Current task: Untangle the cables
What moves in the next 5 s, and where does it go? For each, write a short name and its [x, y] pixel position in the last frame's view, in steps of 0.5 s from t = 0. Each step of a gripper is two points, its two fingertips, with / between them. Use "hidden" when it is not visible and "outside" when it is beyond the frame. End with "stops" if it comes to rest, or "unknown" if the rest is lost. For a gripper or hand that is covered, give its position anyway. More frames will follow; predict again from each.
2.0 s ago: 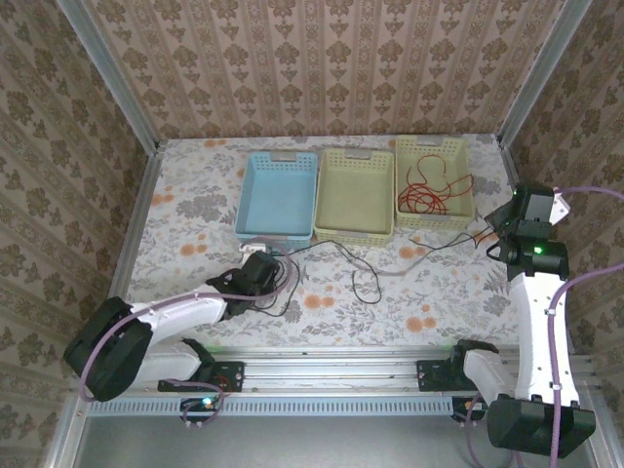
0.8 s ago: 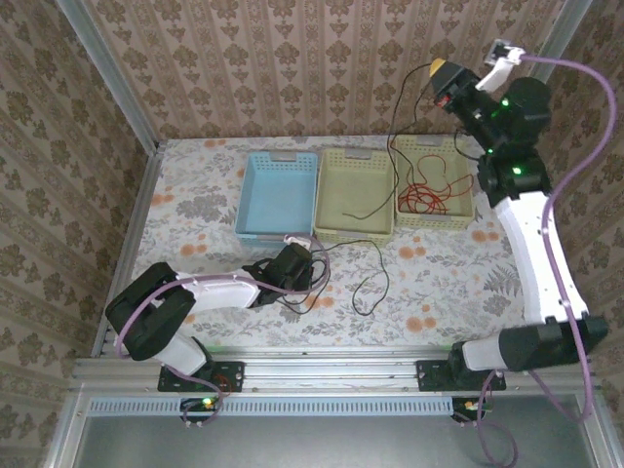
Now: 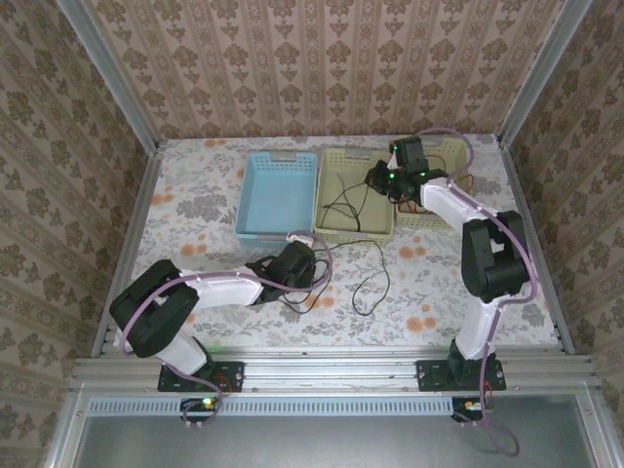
long black cable: [356, 273] [356, 273] [356, 273] [357, 273] [366, 273] [393, 260] [405, 255] [405, 255] [409, 252] [417, 246] [402, 234]
short black cable: [305, 290] [305, 290] [307, 290] [308, 291] [309, 292] [340, 292] [352, 292] [352, 292] [345, 296] [333, 304] [332, 306]
green cable: hidden hidden [314, 260] [315, 260] [315, 260] [358, 260] [377, 259] [380, 258] [357, 259] [316, 261] [276, 265]
green cable: hidden hidden [313, 262] [314, 262] [314, 262] [356, 262] [374, 261] [377, 260] [353, 261] [312, 263] [272, 267]
short green cable: hidden hidden [314, 260] [315, 260] [315, 260] [357, 262] [375, 262] [379, 261] [355, 261] [314, 263] [274, 266]
robot's left gripper: [304, 268]/[305, 268] [304, 267]/[305, 267] [310, 266]/[310, 266] [313, 266]/[314, 266] [312, 268]/[312, 268] [300, 269]/[309, 272] [334, 259]/[351, 269] [367, 256]/[371, 259] [351, 261]/[352, 261] [300, 265]/[300, 265] [250, 271]/[250, 270]
robot's right gripper: [367, 179]/[368, 180] [376, 176]/[392, 182] [375, 247]/[391, 248] [383, 262]/[392, 262] [399, 257]/[400, 257] [449, 228]/[450, 229] [443, 226]/[444, 226] [443, 229]/[444, 229] [474, 230]/[474, 230] [493, 231]/[494, 231] [506, 217]/[507, 218]

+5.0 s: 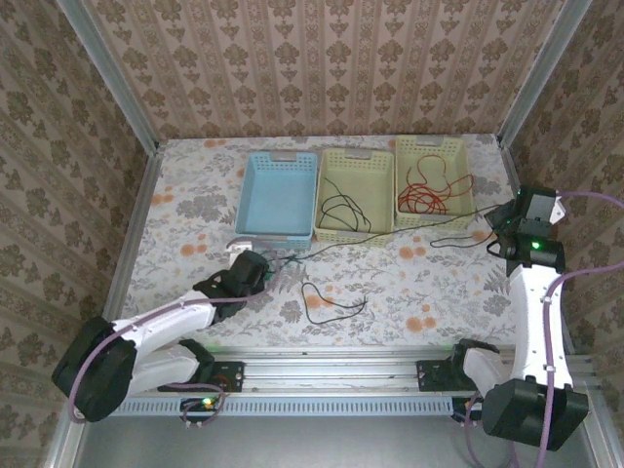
long black cable: [402, 234] [392, 236] [388, 243] [410, 190] [433, 132] [459, 98] [439, 115] [365, 177] [364, 205] [363, 232] [363, 251]
green cable: [276, 265] [235, 265] [204, 277] [228, 272] [257, 267] [277, 261] [281, 257] stops
green cable: [272, 267] [232, 267] [200, 279] [225, 274] [254, 268] [275, 262] [279, 258] [282, 256] stops
short green cable: [274, 266] [233, 267] [202, 279] [227, 274] [256, 268] [276, 262] [280, 258] [283, 256] stops
robot's left gripper: [249, 271]/[249, 271] [197, 282]/[197, 282] [185, 298]/[185, 297] [228, 272]/[228, 272] [245, 277]/[245, 277] [250, 274]/[250, 274] [253, 269]/[254, 269] [256, 267]/[256, 267] stops
robot's right gripper: [506, 217]/[507, 218] [505, 220]/[505, 221] [509, 220]/[509, 221] [464, 156]/[464, 156] [508, 3]/[508, 4] outside outside [387, 60]/[387, 61] [388, 167]/[389, 167] [363, 175]/[377, 181] [361, 197]/[389, 202]

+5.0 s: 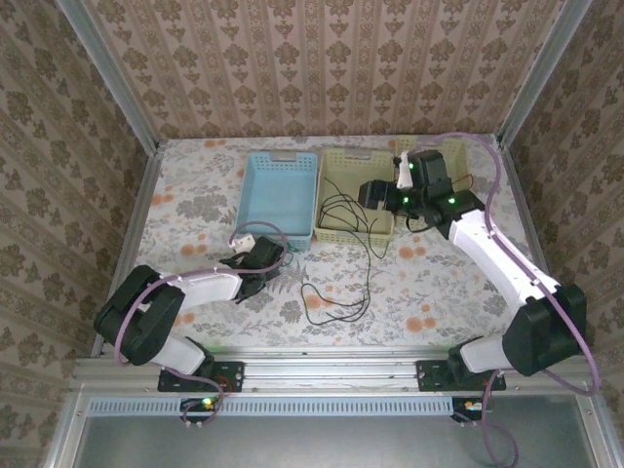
long black cable: [363, 251] [363, 251] [363, 251] [361, 252] [358, 215] [356, 183] [348, 182] [351, 186] [354, 190] stops
short black cable: [332, 306] [332, 306] [332, 306] [332, 306] [332, 295] [332, 290] stops
robot's right gripper: [362, 196]/[389, 201] [357, 251]/[381, 251] [353, 257]/[372, 255] [365, 254]/[366, 254] [377, 214]/[378, 213] [377, 156]/[378, 156] [352, 168]/[353, 169] [376, 189]/[377, 190] [359, 192]/[369, 195] [365, 204]/[386, 205] [347, 304]/[362, 293]

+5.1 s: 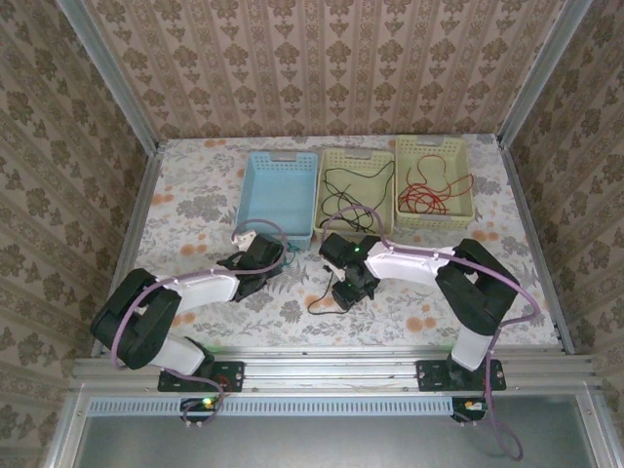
short black cable: [332, 290] [335, 294] [345, 252] [354, 209] stops
green cable: [289, 255] [288, 255] [298, 258] [308, 261] [323, 263] [334, 271] [337, 276] [337, 276] [337, 276] [357, 262] [375, 254]
green cable: [288, 256] [287, 256] [296, 258] [305, 260] [320, 263] [328, 271] [330, 275] [330, 274] [330, 274] [331, 271] [325, 270]
short green cable: [289, 256] [288, 256] [297, 259] [307, 261] [322, 264] [330, 272] [331, 276] [331, 275] [331, 275] [336, 269] [332, 267]
robot's left gripper: [266, 261]/[266, 261] [264, 263]/[265, 262] [274, 263]/[274, 263] [288, 263]/[288, 263] [309, 261]/[309, 261] [321, 270]/[321, 270] [320, 272]/[320, 272] [319, 271]/[319, 271] [318, 270]/[318, 270] [313, 272]/[313, 272] [307, 273]/[307, 273]
robot's right gripper: [346, 301]/[360, 291] [351, 284]/[351, 283] [377, 166]/[378, 166] [361, 191]/[370, 192] [354, 214]/[374, 210] [338, 271]/[353, 261] [343, 280]/[358, 272] [338, 291]/[353, 282] [343, 277]/[344, 277] [380, 248]/[381, 248] [415, 239]/[416, 239]

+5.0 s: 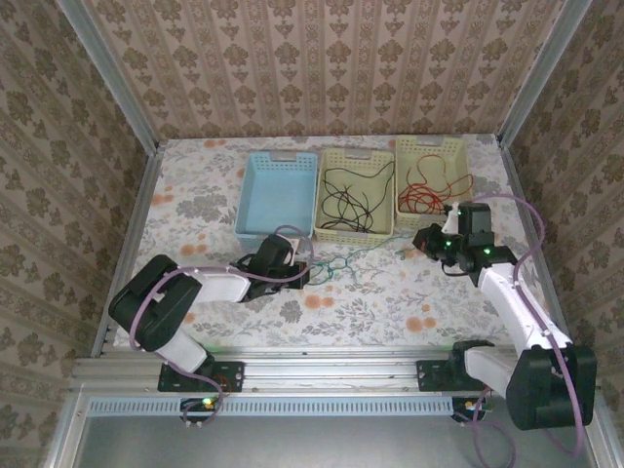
green cable: [375, 254] [417, 254] [370, 225] [306, 198] [286, 205] stops
green cable: [325, 270] [311, 265] [311, 265] [308, 266] [309, 267] [312, 268] [314, 269] [317, 268] [325, 260] [333, 269] [339, 272]
short green cable: [332, 267] [314, 265] [314, 265] [311, 266] [313, 267] [316, 268] [318, 269] [322, 268] [333, 259] [346, 269] [350, 271]
robot's left gripper: [307, 273]/[307, 273] [292, 271]/[293, 271] [294, 270]/[294, 270] [289, 272]/[290, 272] [290, 274]/[290, 274] [300, 271]/[300, 271] [303, 271]/[303, 271] [301, 272]/[301, 272] [314, 257]/[314, 257] [298, 272]/[311, 273] [309, 273]/[324, 276]
robot's right gripper: [415, 238]/[415, 239] [445, 242]/[445, 243] [400, 230]/[400, 230] [331, 178]/[331, 178] [311, 192]/[323, 195] [319, 267]/[331, 262] [322, 273]/[329, 270] [324, 267]/[324, 267] [346, 255]/[346, 255] [352, 265]/[353, 265] [350, 268]/[351, 268]

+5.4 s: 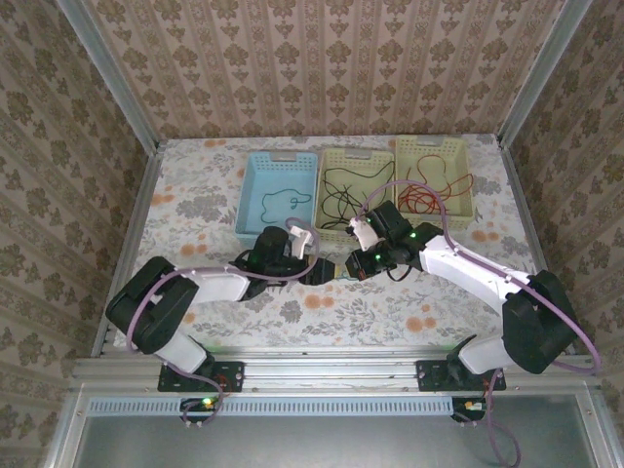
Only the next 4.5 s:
green cable: [344, 274] [341, 271] [340, 275] [336, 280] [335, 278] [336, 268] [324, 280] [328, 280] [293, 222] [278, 214]
short green cable: [353, 272] [353, 268] [362, 269] [363, 270] [365, 268] [384, 248] [328, 331] [314, 362] stops
robot's left gripper: [326, 266]/[338, 270] [330, 267]/[332, 267] [320, 268]/[320, 268] [309, 280]/[309, 280] [307, 279]/[307, 279] [292, 277]/[292, 277] [285, 281]/[285, 281] [290, 278]/[290, 278] [255, 221]/[255, 221] [236, 205]/[261, 198]
robot's right gripper: [348, 270]/[349, 270] [350, 263]/[351, 263] [356, 253]/[369, 252] [362, 264]/[376, 264] [364, 266]/[365, 266] [407, 236]/[408, 236] [453, 239]/[453, 240] [378, 255]/[379, 255] [386, 244]/[389, 244] [317, 304]/[325, 293]

